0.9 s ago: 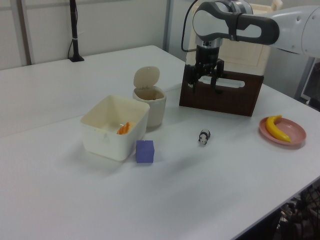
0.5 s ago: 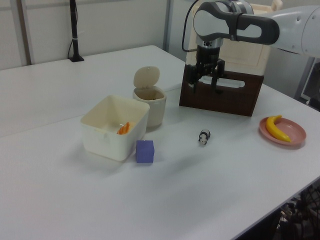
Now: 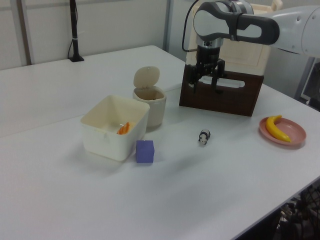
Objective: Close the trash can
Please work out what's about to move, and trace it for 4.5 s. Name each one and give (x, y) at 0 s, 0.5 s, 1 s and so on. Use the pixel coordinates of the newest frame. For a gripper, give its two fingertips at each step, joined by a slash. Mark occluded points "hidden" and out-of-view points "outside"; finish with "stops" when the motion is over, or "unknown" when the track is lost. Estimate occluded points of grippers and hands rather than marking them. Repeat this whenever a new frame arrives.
small cream trash can with hinged lid: (150, 98) (150, 98) (150, 98) (150, 98) (150, 98) (150, 99) (150, 101) (149, 107) stops
gripper: (213, 87)/(194, 92) (211, 87)/(192, 92) (200, 89)/(181, 93) (175, 80)/(166, 81) (156, 55)/(156, 55) (152, 60)/(152, 60) (153, 74)/(153, 74) (155, 93)/(155, 93) (154, 92)/(154, 93) (198, 81)/(185, 82)

